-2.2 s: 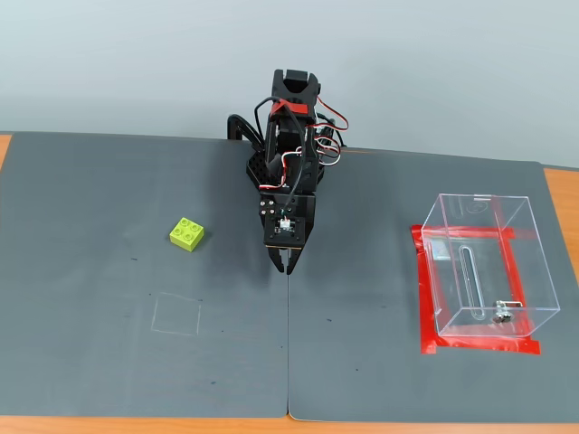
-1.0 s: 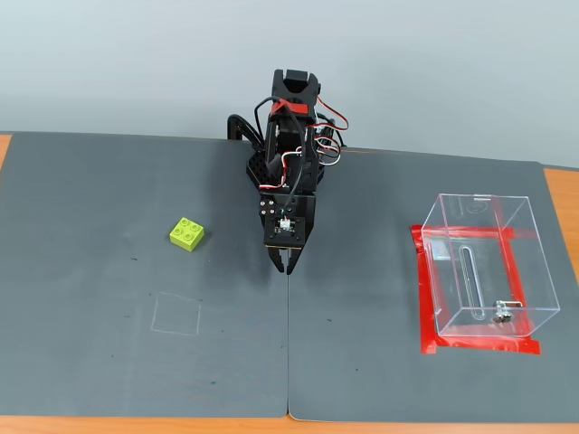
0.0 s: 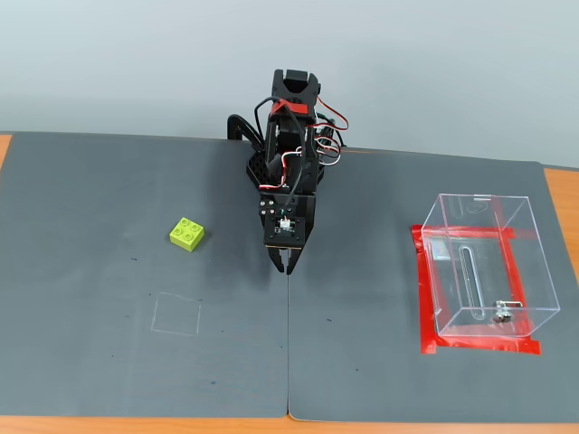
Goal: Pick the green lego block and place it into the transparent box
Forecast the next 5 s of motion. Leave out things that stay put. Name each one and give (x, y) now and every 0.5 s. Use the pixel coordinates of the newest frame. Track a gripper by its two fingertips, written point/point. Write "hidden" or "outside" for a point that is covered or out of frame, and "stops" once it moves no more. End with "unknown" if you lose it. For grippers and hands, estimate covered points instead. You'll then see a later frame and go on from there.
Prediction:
gripper: (283, 274)/(283, 274) (283, 274)/(283, 274) (292, 274)/(292, 274) (297, 268)/(297, 268) (252, 237)/(251, 237) (219, 224)/(218, 224) (179, 207)/(177, 198) (169, 215)/(160, 192) (170, 225)/(146, 207) (202, 232)/(175, 218) (196, 234)/(164, 225)

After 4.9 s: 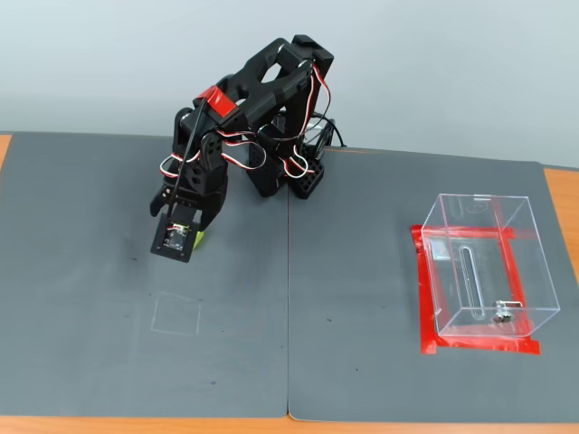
green lego block: (186, 234) (186, 234) (186, 234) (186, 234) (187, 234) (189, 237) (199, 250) (249, 258) (324, 262) (419, 220) (470, 190)
gripper: (197, 235)/(166, 225) (194, 234)/(162, 226) (193, 238)/(162, 230) (195, 242)/(165, 235) (197, 245)/(174, 240) (198, 247)/(183, 243) (197, 263)/(181, 258) (234, 270)/(217, 267) (324, 273)/(310, 276) (423, 230)/(417, 237) (468, 197)/(468, 205)

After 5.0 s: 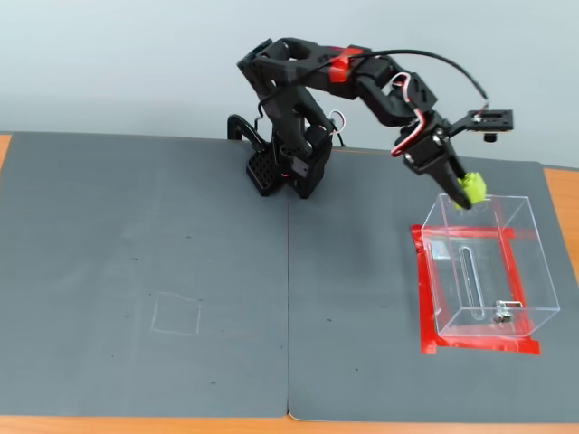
green lego block: (470, 190) (497, 212) (505, 222) (508, 245) (509, 282) stops
gripper: (468, 197)/(468, 205) (498, 215)/(499, 226) (505, 224)/(507, 235) (505, 224)/(508, 238) (505, 224)/(508, 238) (505, 223)/(506, 229) (480, 226)/(480, 226) (398, 236)/(398, 236) (343, 240)/(342, 240) (294, 265)/(293, 265) (291, 278)/(291, 277)

